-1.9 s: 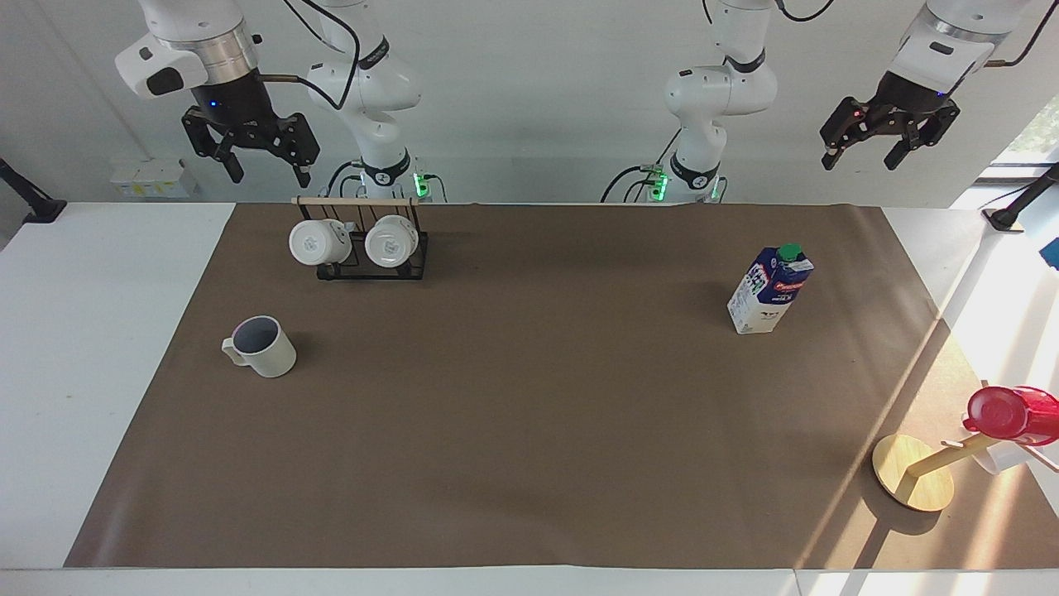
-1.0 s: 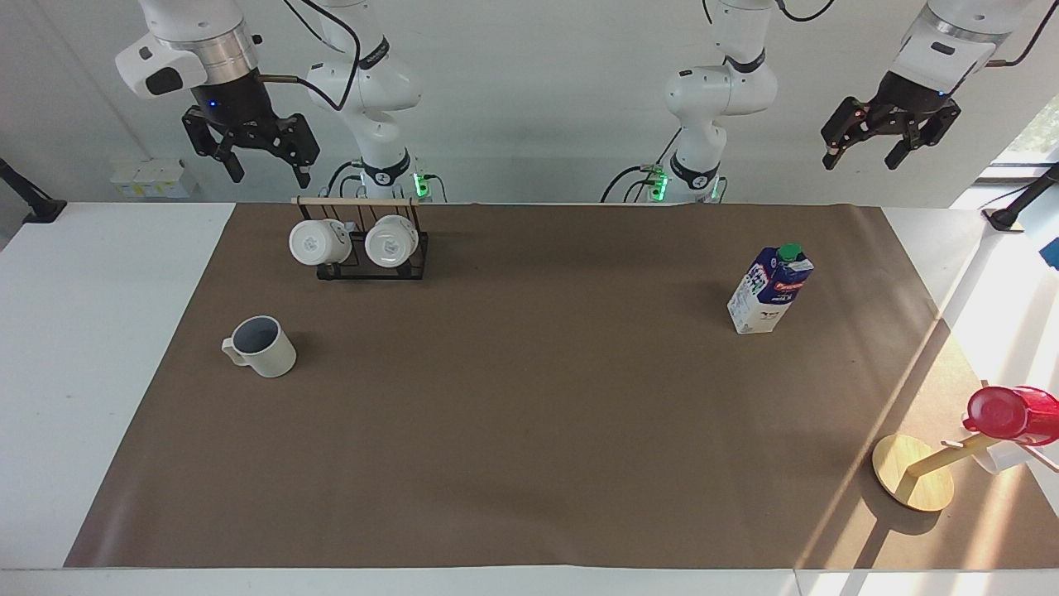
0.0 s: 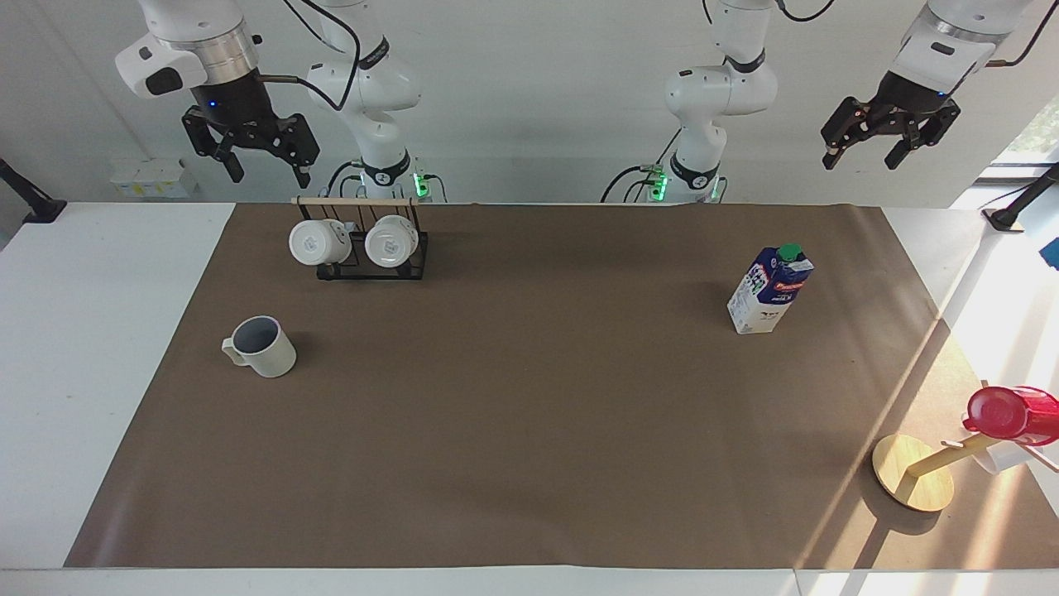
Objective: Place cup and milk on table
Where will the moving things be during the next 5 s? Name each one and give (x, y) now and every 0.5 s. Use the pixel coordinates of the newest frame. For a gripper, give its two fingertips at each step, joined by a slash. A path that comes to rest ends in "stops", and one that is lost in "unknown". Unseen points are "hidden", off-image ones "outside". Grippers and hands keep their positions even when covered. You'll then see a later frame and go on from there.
left gripper: (237, 182)/(304, 185) (237, 182)/(304, 185) (237, 182)/(304, 185) (237, 182)/(304, 185) (237, 182)/(304, 185) (237, 182)/(304, 185) (226, 187)/(294, 193) (225, 223)/(290, 230) (232, 275)/(292, 282) (238, 317)/(294, 323) (253, 336)/(303, 341)

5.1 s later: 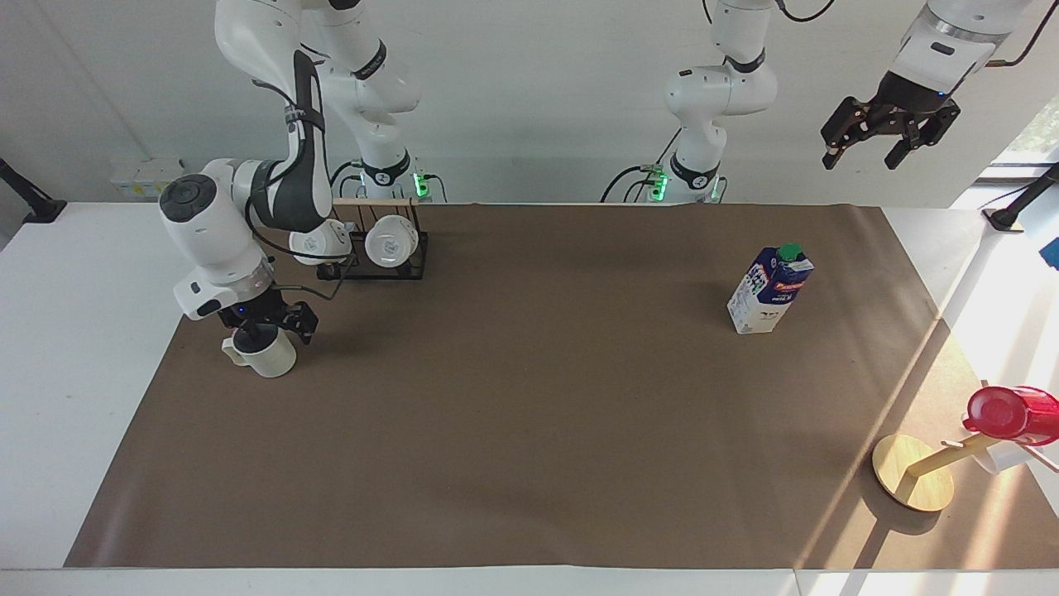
white mug with dark interior: (261, 346) (261, 346) (268, 349) (304, 349) (390, 334) (470, 312) (522, 304) (542, 308) (536, 313) stops
left gripper: (258, 339)/(306, 343) (265, 343)/(298, 346) (283, 347)/(294, 348) (317, 346)/(327, 347) (405, 329)/(414, 330) (487, 307)/(495, 309) (540, 302)/(549, 305) (560, 309)/(568, 312) (553, 316)/(562, 319) (536, 313)/(560, 321) (498, 301)/(547, 317)
right gripper: (827, 169)/(890, 167) (827, 169)/(890, 167) (827, 169)/(890, 167) (827, 168)/(890, 167) (819, 175)/(881, 175) (797, 212)/(856, 212) (777, 254)/(833, 255) (770, 263)/(824, 264) (764, 271)/(818, 273) stops

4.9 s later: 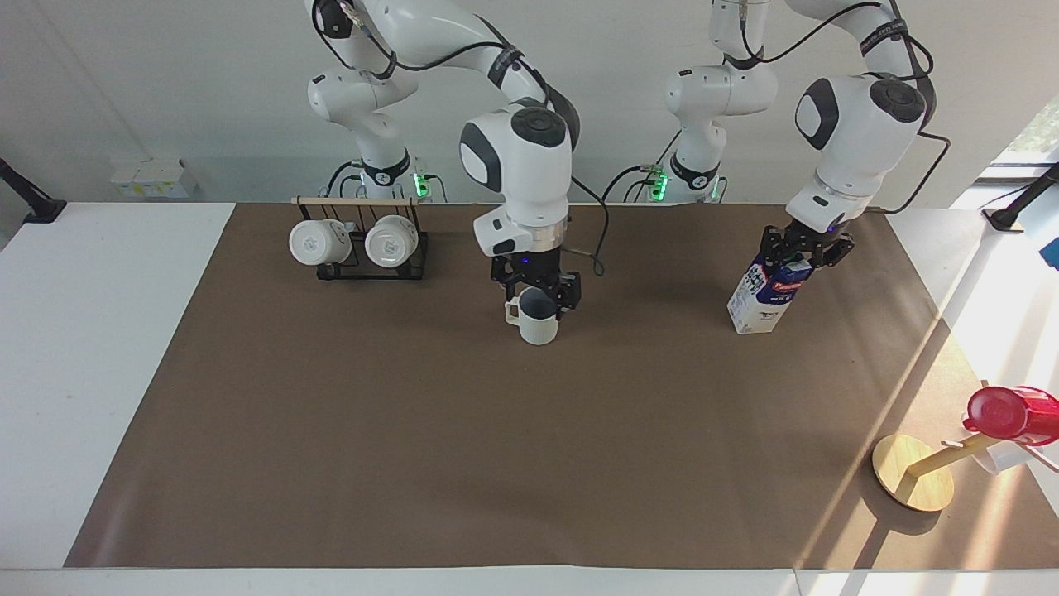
blue and white milk carton: (769, 290) (775, 291) (727, 283) (672, 293) (633, 297) (614, 298) stops
left gripper: (511, 305)/(559, 320) (403, 277)/(458, 296) (271, 228)/(332, 241) (246, 203)/(312, 212) (244, 194)/(312, 199) stops
right gripper: (769, 272)/(811, 272) (775, 270)/(813, 266) (725, 260)/(765, 254) (670, 270)/(705, 263) (630, 275)/(662, 269) (610, 277)/(642, 270) (605, 277)/(642, 272) (601, 267)/(652, 265) (639, 232)/(694, 231) (719, 213)/(777, 213) (774, 205)/(834, 205)

